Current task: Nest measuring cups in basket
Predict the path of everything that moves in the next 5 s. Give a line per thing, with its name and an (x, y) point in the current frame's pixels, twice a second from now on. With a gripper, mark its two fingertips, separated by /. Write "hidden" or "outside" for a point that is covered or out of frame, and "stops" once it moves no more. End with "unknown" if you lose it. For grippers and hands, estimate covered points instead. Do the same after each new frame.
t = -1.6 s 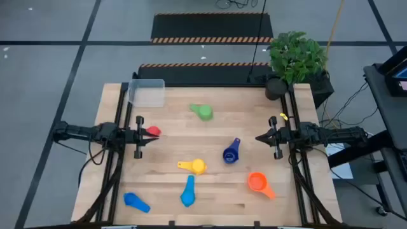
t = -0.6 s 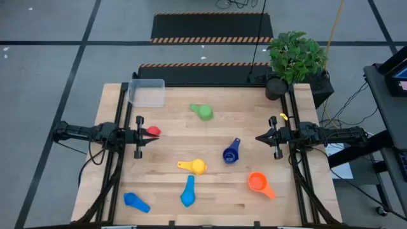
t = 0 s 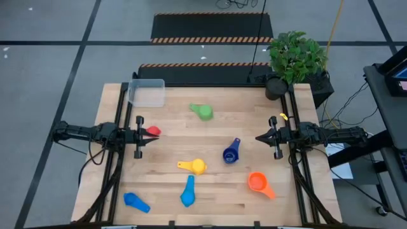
robot's right gripper: (255, 140)/(255, 140) (255, 140)/(255, 140) (255, 140)/(255, 140) (255, 140)/(255, 140) (255, 140)/(255, 140) (255, 140)/(255, 140) (255, 140)/(255, 140) (257, 138)/(257, 138) (265, 125)/(265, 125) (254, 132)/(254, 132) (253, 152)/(254, 151)

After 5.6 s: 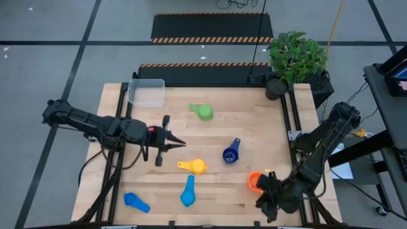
orange measuring cup: (261, 184) (261, 184) (261, 184) (261, 184) (261, 184) (261, 184) (261, 184) (261, 184) (256, 186) (245, 176) (228, 150)
robot's left gripper: (187, 145)/(186, 147) (185, 157)/(185, 159) (182, 165)/(182, 167) (183, 163)/(182, 165) (183, 163)/(182, 165) (183, 163)/(182, 165) (183, 163)/(182, 165) (183, 163)/(182, 165) (183, 163)/(182, 165) (183, 163)/(182, 165) (185, 146)/(185, 148)
robot's right gripper: (255, 206)/(256, 204) (260, 211)/(262, 208) (276, 206)/(278, 203) (272, 206)/(278, 197) (268, 202)/(277, 188) (268, 196)/(277, 184) (268, 194)/(276, 185) (270, 191)/(274, 186) (268, 188)/(270, 185) (259, 178)/(260, 178) (243, 142)/(243, 142)

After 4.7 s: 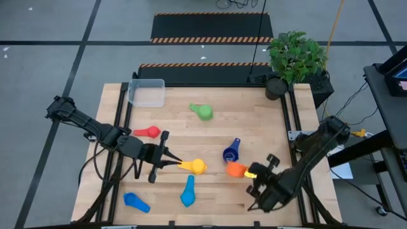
orange measuring cup: (240, 170) (221, 137) (208, 129) (198, 128) (194, 130) (195, 131) (195, 133) stops
robot's left gripper: (183, 160)/(183, 162) (182, 139)/(182, 141) (171, 129)/(171, 131) (171, 128)/(171, 130) (171, 128)/(171, 130) (171, 128)/(171, 130) (171, 128)/(171, 130) (172, 127)/(172, 129) (172, 127)/(172, 129) (172, 126)/(172, 128) (171, 119)/(172, 121)
robot's right gripper: (252, 167)/(253, 167) (233, 129)/(233, 129) (213, 115)/(213, 115) (203, 116)/(203, 116) (200, 118)/(200, 118) (199, 122)/(199, 121) (201, 130)/(199, 127) (201, 138)/(199, 133) (206, 134)/(205, 129) (211, 125)/(211, 119) (212, 124)/(212, 120)

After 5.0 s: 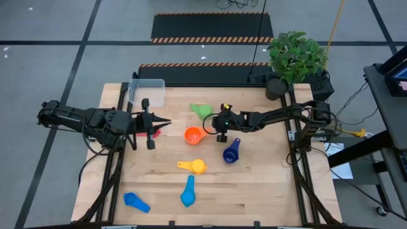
robot's left gripper: (171, 119)/(172, 121) (170, 107)/(171, 109) (174, 90)/(175, 92) (184, 97)/(185, 98) (186, 98)/(186, 99) (185, 99)/(186, 101) (183, 98)/(184, 99) (185, 100)/(186, 102) (186, 94)/(190, 96) (184, 101)/(188, 102) (188, 98)/(194, 99)
robot's right gripper: (212, 124)/(212, 120) (210, 129)/(210, 125) (210, 132)/(210, 129) (218, 130)/(218, 127) (217, 114)/(219, 111) (205, 117)/(206, 114) (205, 115)/(206, 113) (209, 113)/(210, 110) (220, 108)/(222, 105) (224, 105)/(226, 100) (223, 106)/(226, 101)

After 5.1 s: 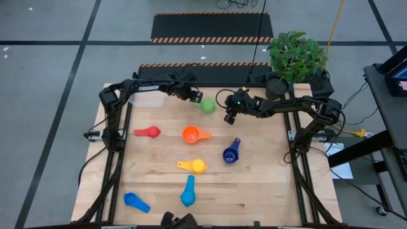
green measuring cup: (205, 106) (205, 106) (205, 106) (206, 106) (208, 108) (209, 106) (209, 110) (210, 120) (211, 122) (214, 124) (218, 125)
robot's left gripper: (188, 98)/(194, 100) (186, 100)/(194, 103) (188, 102)/(195, 104) (191, 104)/(195, 105) (196, 103)/(197, 103) (198, 96)/(198, 96) (203, 101)/(203, 102) (206, 114)/(206, 114) (206, 116)/(206, 116) (208, 116)/(208, 117) (202, 112)/(205, 123)
robot's right gripper: (224, 106)/(226, 102) (225, 108)/(227, 104) (225, 109)/(227, 104) (225, 109)/(227, 104) (225, 109)/(227, 104) (227, 106)/(229, 102) (220, 114)/(222, 108) (210, 118)/(212, 112) (207, 119)/(209, 112) (208, 116)/(208, 116) (214, 115)/(214, 115)

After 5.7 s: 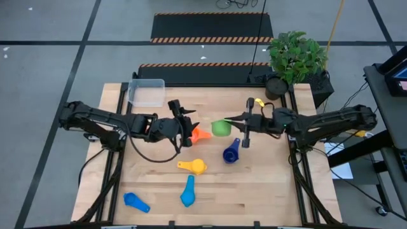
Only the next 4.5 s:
green measuring cup: (224, 127) (236, 141) (242, 140) (247, 136) (246, 138) (245, 137) (243, 136) (243, 134) (243, 136) (244, 138)
robot's left gripper: (196, 111)/(199, 122) (202, 119)/(204, 130) (217, 125)/(218, 138) (230, 131)/(232, 144) (230, 128)/(232, 141) (230, 130)/(231, 141) (231, 133)/(231, 139) (230, 133)/(231, 137) (230, 133)/(231, 137) (230, 136)/(231, 137)
robot's right gripper: (225, 121)/(225, 121) (238, 133)/(238, 133) (260, 127)/(260, 127) (258, 128)/(258, 128) (258, 129)/(258, 129) (254, 128)/(254, 128) stops

